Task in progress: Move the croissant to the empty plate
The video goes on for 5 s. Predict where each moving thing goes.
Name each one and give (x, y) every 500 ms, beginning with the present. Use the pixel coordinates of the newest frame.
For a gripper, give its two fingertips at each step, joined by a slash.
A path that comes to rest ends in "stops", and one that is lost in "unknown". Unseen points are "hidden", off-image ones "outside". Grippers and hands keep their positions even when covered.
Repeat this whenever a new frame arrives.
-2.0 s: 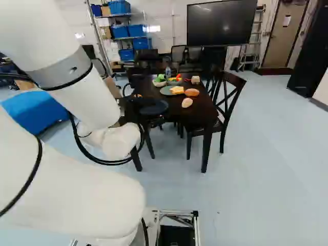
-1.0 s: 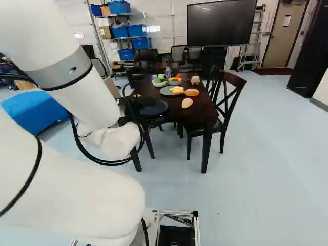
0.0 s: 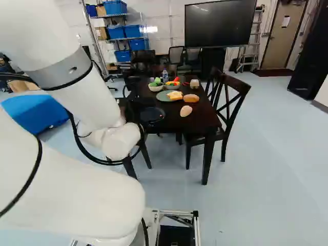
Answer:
black gripper with orange fingertips: (140, 120)/(163, 117) (140, 120)/(163, 117) (140, 119)/(163, 117) (141, 115)/(163, 112) (140, 108)/(163, 105) (136, 103)/(159, 100) (131, 100)/(154, 96) (125, 98)/(148, 94) (119, 97)/(142, 94) (114, 99)/(138, 95) (113, 102)/(137, 98)

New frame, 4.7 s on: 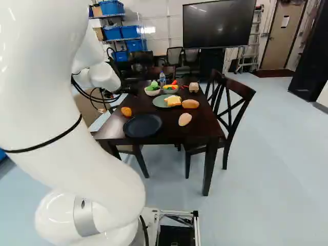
black gripper with orange fingertips: (113, 100)/(136, 96) (114, 103)/(137, 100) (115, 106)/(138, 103) (116, 108)/(138, 105) (116, 109)/(137, 106) (115, 111)/(135, 107) (115, 113)/(135, 108) (116, 113)/(135, 109) (117, 114)/(134, 110) (119, 114)/(132, 110) (121, 113)/(131, 110)

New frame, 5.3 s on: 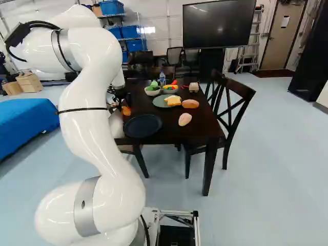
golden croissant: (126, 111) (126, 111) (126, 111) (125, 109) (125, 107) (124, 104) (128, 105) (133, 106) (138, 108) (142, 110) (143, 113)
black gripper with orange fingertips: (122, 112)/(130, 110) (122, 112)/(130, 110) (122, 112)/(130, 109) (121, 110)/(129, 107) (120, 107)/(128, 105) (119, 105)/(127, 102) (123, 105)/(132, 103) (128, 106)/(137, 104) (133, 107)/(142, 105) (138, 109)/(146, 107) (138, 113)/(148, 110)

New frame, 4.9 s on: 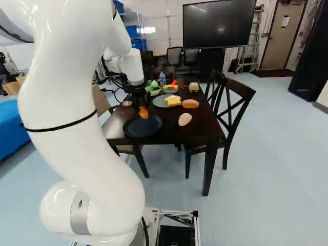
golden croissant: (143, 113) (143, 116) (143, 120) stops
black gripper with orange fingertips: (138, 112)/(148, 110) (135, 115)/(150, 111) (132, 117)/(153, 112) (131, 116)/(154, 111) (130, 113)/(153, 108) (128, 108)/(152, 104) (127, 103)/(152, 99) (127, 99)/(153, 94) stops

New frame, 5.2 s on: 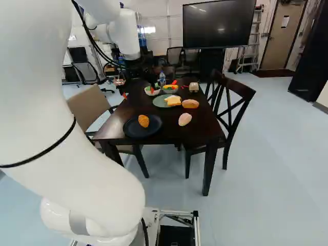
golden croissant: (143, 121) (144, 120) (146, 116) (148, 113) (150, 109) (152, 107) stops
black gripper with orange fingertips: (126, 99)/(152, 93) (126, 99)/(152, 93) (126, 99)/(152, 93) (126, 99)/(152, 93) (126, 99)/(152, 93) (126, 99)/(152, 93) (126, 99)/(152, 93) (127, 99)/(153, 95) (129, 102)/(154, 96) (132, 105)/(157, 99) (136, 108)/(160, 103)

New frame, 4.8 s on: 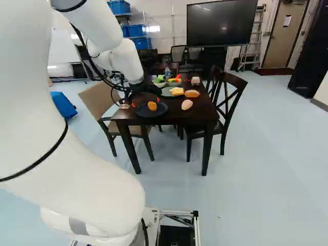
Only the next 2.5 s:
black gripper with orange fingertips: (135, 107)/(158, 102) (138, 110)/(161, 105) (140, 113)/(163, 109) (141, 115)/(163, 112) (141, 118)/(163, 114) (140, 119)/(163, 116)

